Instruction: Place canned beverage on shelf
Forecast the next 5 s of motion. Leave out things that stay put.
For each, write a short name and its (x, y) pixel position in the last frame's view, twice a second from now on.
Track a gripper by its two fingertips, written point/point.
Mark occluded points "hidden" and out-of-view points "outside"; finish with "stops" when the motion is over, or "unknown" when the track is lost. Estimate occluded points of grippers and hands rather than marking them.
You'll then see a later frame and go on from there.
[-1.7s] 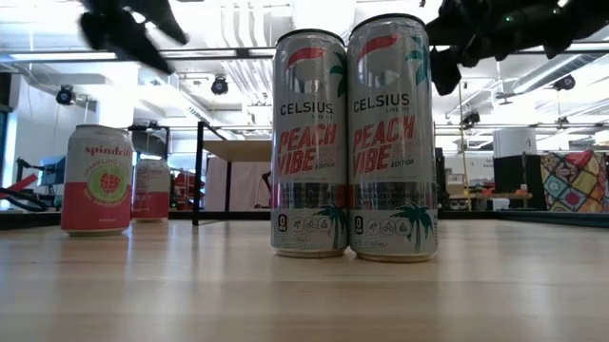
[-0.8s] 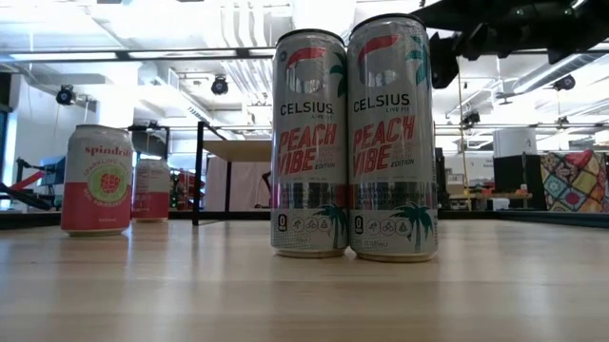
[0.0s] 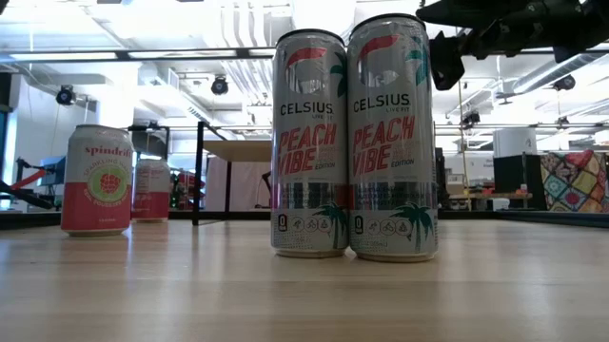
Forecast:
blue and silver Red Bull can: hidden hidden (8, 105) (169, 51) (279, 33) (326, 24) (340, 24) (366, 26) (401, 28) (416, 28) (419, 28)
robot's left gripper: outside outside outside/(11, 72) (164, 33)/(191, 12) (261, 31)/(288, 14) (306, 30)/(335, 11) (318, 23)/(346, 0) (310, 2)/outside (288, 8)/(324, 0) (321, 31)/(351, 4) outside
robot's right gripper: (415, 16)/(400, 46) (414, 17)/(399, 47) (421, 11)/(403, 40) outside/(389, 8) outside/(360, 22) (342, 35)/(342, 50) (339, 52)/(339, 62) (355, 47)/(343, 68) (409, 15)/(385, 41) (410, 20)/(386, 45) (415, 21)/(389, 45)

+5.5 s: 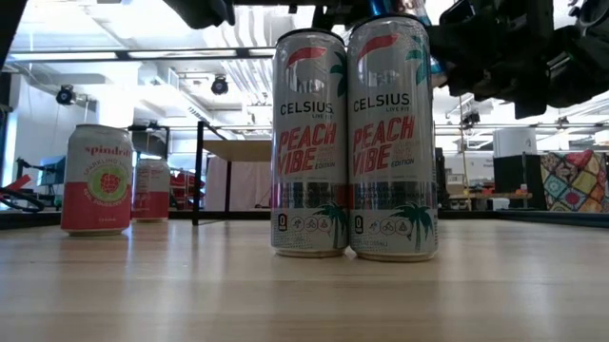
robot's left gripper: outside outside outside (389, 28)/(403, 11) (375, 38)/(385, 24) (363, 61)/(373, 50) (381, 86)/(390, 76) (385, 87)/(396, 76) (387, 85)/(399, 74) stops
robot's right gripper: (410, 31)/(384, 54) (424, 15)/(396, 38) (424, 15)/(393, 41) (402, 90)/(390, 114) (433, 86)/(426, 102) (440, 59)/(437, 75) (439, 67)/(438, 81) (442, 81)/(441, 95) stops

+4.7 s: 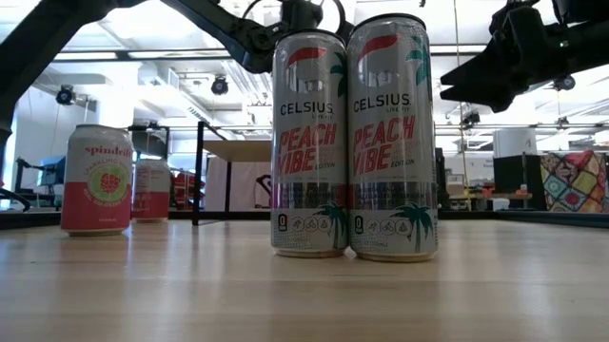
robot's left gripper: (387, 82)/(400, 72) (386, 82)/(400, 71) (387, 68)/(402, 58) (362, 33)/(374, 20) (314, 63)/(324, 49) (284, 70)/(290, 55) (302, 84)/(312, 68) (302, 81)/(311, 67) (302, 84)/(312, 68) (310, 109)/(322, 95) (310, 104)/(321, 90)
robot's right gripper: (442, 81)/(441, 94) (442, 83)/(442, 96) (442, 84)/(442, 96) (443, 84)/(442, 96) (453, 44)/(440, 63) outside (463, 41)/(454, 64) (572, 15)/(544, 46) outside outside outside

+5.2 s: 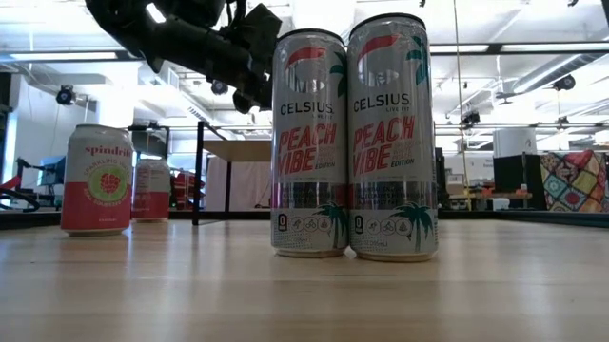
white Celsius Peach Vibe can: hidden hidden hidden (509, 84) (406, 48) (368, 36) (357, 31) (353, 27) (350, 24) (347, 20) (344, 21)
robot's left gripper: (310, 104)/(321, 90) (310, 104)/(321, 90) (302, 105)/(318, 96) (313, 77)/(324, 71) (336, 61)/(341, 52) (360, 68)/(369, 63) (362, 67)/(370, 64) (361, 59)/(364, 46) (365, 36)/(367, 18) stops
robot's right gripper: outside outside outside outside/(506, 28) (409, 1)/(422, 22) outside/(392, 10) outside/(390, 6) outside outside outside outside

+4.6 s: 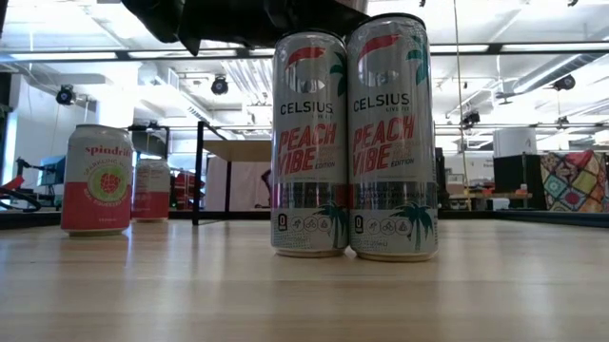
white Celsius Peach Vibe can: (346, 19) (343, 22) (340, 25) (340, 43) (343, 68) hidden hidden hidden hidden hidden hidden
robot's left gripper: (363, 37)/(366, 20) (361, 40)/(366, 25) (351, 37)/(357, 22) (285, 63)/(289, 48) (280, 74)/(284, 61) (278, 78)/(283, 68) (278, 82)/(283, 72) (275, 93)/(281, 83) (274, 86)/(278, 72) (267, 55)/(258, 36) (259, 59)/(253, 27)
robot's right gripper: outside outside outside outside/(336, 3) (331, 48)/(337, 58) (333, 75)/(339, 84) (335, 87)/(340, 95) (339, 78)/(344, 87) (356, 27)/(361, 42) outside/(377, 21) (397, 5)/(393, 35)

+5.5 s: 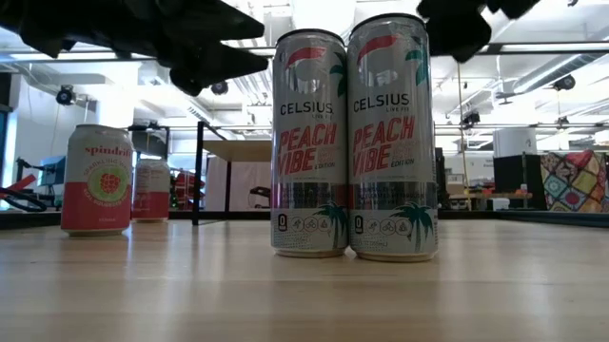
white Celsius Peach Vibe can: (392, 138) (392, 138) (396, 123) (391, 64) (364, 21) (345, 49) (342, 93) (342, 100) (344, 105) stops
robot's left gripper: (264, 63)/(260, 34) (270, 58)/(268, 34) (270, 60)/(268, 35) (271, 54)/(268, 32) (284, 37)/(287, 19) (276, 85)/(284, 80) (273, 89)/(282, 83) (272, 90)/(280, 85) (271, 84)/(278, 81) (269, 83)/(277, 74) (250, 87)/(259, 75)
robot's right gripper: (421, 8)/(402, 50) (386, 20)/(374, 72) (367, 68)/(374, 100) outside outside (341, 21)/(338, 35) (341, 63)/(336, 75) (340, 75)/(337, 86) (344, 75)/(339, 87) (350, 50)/(342, 66) outside/(336, 10)

